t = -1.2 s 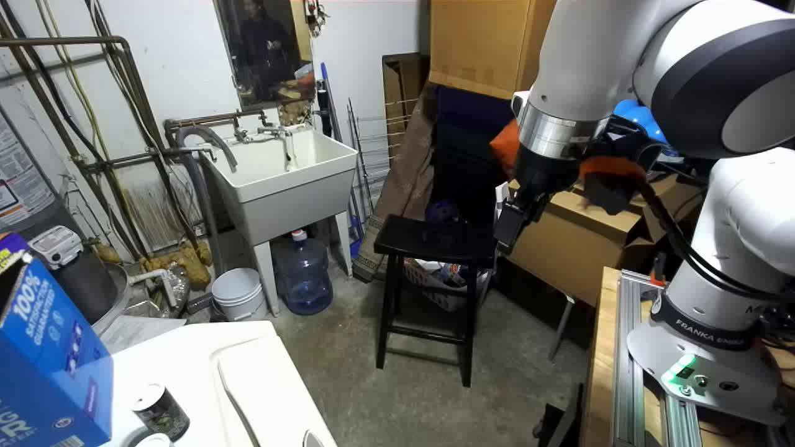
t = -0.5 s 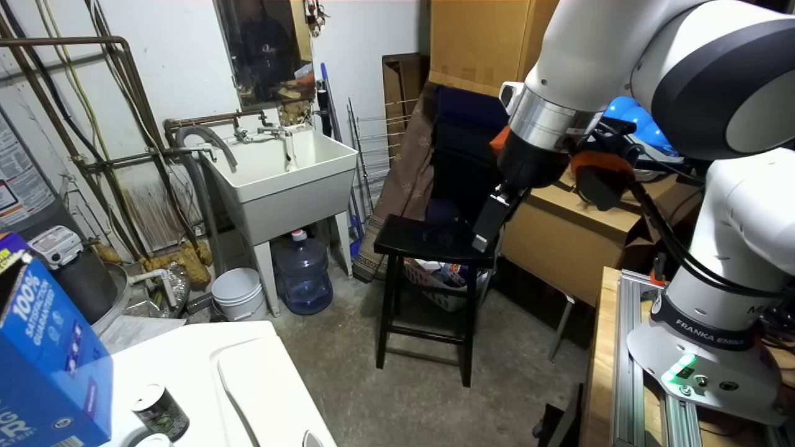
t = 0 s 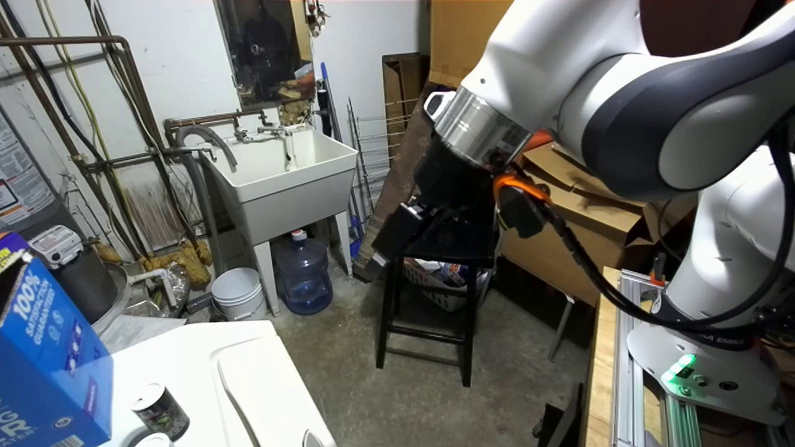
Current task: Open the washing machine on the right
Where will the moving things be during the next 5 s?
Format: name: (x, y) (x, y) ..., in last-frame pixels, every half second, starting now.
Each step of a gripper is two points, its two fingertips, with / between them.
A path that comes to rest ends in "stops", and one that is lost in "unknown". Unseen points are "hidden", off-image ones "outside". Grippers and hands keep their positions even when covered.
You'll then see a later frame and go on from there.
gripper: (404, 249)/(376, 272) (350, 322)/(321, 362) (356, 327)/(334, 364) (408, 372)/(407, 427) (365, 330)/(368, 382) (360, 337)/(367, 392) (299, 407)/outside outside outside outside outside

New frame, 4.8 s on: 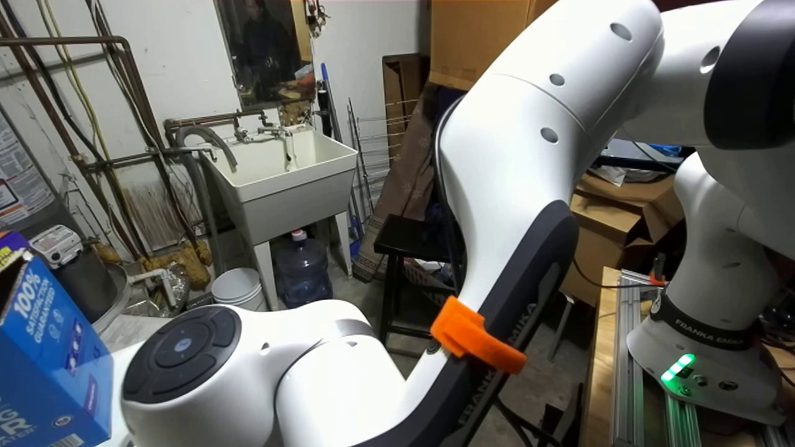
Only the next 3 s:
white washing machine door: hidden hidden hidden (401, 390) (363, 375) (351, 356) (347, 348)
gripper: outside outside (388, 441)/outside (457, 367)/(465, 423) (443, 357)/(440, 416) (417, 362)/(408, 427) (466, 329)/(451, 378)

